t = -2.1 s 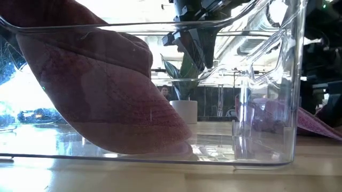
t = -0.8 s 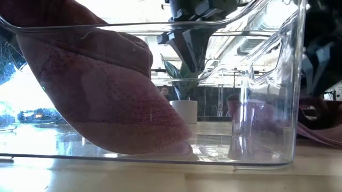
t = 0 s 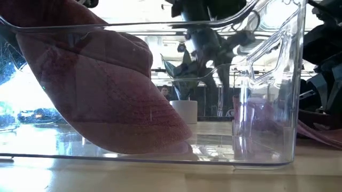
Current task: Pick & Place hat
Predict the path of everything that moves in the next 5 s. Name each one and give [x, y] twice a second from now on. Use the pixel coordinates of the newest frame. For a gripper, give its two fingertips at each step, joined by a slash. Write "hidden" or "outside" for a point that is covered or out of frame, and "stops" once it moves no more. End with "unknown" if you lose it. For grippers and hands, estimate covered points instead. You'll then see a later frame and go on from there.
maroon baseball cap: [298, 121] [300, 121] [300, 121] [299, 120] [299, 120] [295, 116] [289, 114] [285, 116] [283, 117] [283, 117] [287, 117]
robot's left gripper: [217, 86]/[226, 82] [215, 85]/[224, 81] [193, 79]/[199, 77] [173, 54]/[176, 53] [171, 46]/[174, 45] [167, 49]/[169, 49] [161, 32]/[165, 32] [162, 27]/[165, 27] [161, 19]/[164, 18] [212, 25]/[220, 19] [221, 71]/[230, 67]
robot's right gripper: [331, 114]/[331, 114] [329, 99]/[312, 107] outside outside outside outside [335, 114]/[336, 114] [270, 99]/[285, 112] [265, 54]/[274, 76] [299, 104]/[297, 110] [308, 123]/[308, 124]

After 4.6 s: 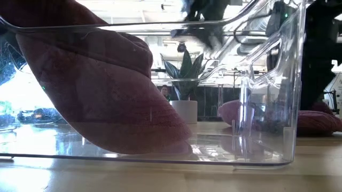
maroon baseball cap: [283, 117] [288, 117] [291, 116] [294, 116] [297, 116] [297, 116] [295, 115] [284, 112] [262, 105] [262, 95] [274, 64]
robot's left gripper: [213, 42]/[220, 37] [230, 74]/[240, 69] [233, 91]/[247, 83] [244, 105]/[254, 100] [229, 97]/[238, 92] [247, 106]/[260, 97] [264, 105]/[265, 104] [233, 101]/[233, 100] [218, 72]/[218, 72] [220, 70]/[220, 70] [224, 33]/[224, 33]
robot's right gripper: [301, 112]/[297, 116] [307, 121]/[307, 121] [310, 111]/[311, 111] [321, 111]/[321, 111] [323, 110]/[323, 111] [323, 110]/[323, 110] [327, 110]/[327, 110] [322, 102]/[322, 102] [287, 86]/[290, 93] [277, 18]/[274, 33] [261, 43]/[260, 43]

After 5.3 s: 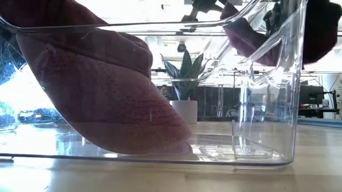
maroon baseball cap: [282, 35] [279, 32] [272, 31] [269, 30] [270, 31] [270, 28] [270, 26] hidden hidden hidden hidden
robot's left gripper: outside [229, 3]/[229, 3] [224, 9]/[224, 9] [222, 9]/[222, 9] [222, 8]/[222, 8] [224, 5]/[226, 1] outside outside outside outside outside
robot's right gripper: [258, 58]/[257, 58] [263, 30]/[263, 30] outside [283, 42]/[262, 33] [272, 70]/[260, 55] [281, 44]/[279, 43] outside outside outside outside outside

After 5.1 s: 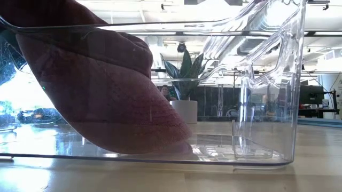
maroon baseball cap: hidden hidden [302, 3] [262, 9] [247, 11] [208, 12] [173, 26] [187, 55] [159, 61] [161, 58] [158, 60]
robot's left gripper: outside outside outside outside outside outside outside outside [132, 17]/[141, 14] outside outside

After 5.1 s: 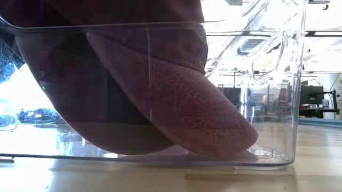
maroon baseball cap: [158, 61] [158, 61] [158, 61] [136, 64] stops
robot's left gripper: outside outside outside [140, 37]/[141, 37] outside [157, 14]/[164, 10] [133, 49]/[140, 46] [73, 72]/[73, 74] [55, 87]/[50, 91] [58, 95]/[48, 103] [71, 98]/[55, 109]

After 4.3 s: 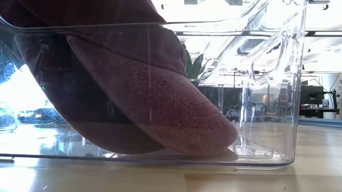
dark navy baseball cap: hidden hidden hidden hidden hidden hidden [196, 10] [261, 29] [297, 75] [297, 102] [286, 107]
robot's left gripper: [58, 92]/[50, 99] [71, 96]/[56, 107] [70, 100]/[54, 111] [70, 93]/[57, 104] [62, 88]/[60, 91] [93, 46]/[93, 46] outside outside [233, 32]/[233, 32] [231, 58]/[233, 56] [211, 68]/[221, 57]

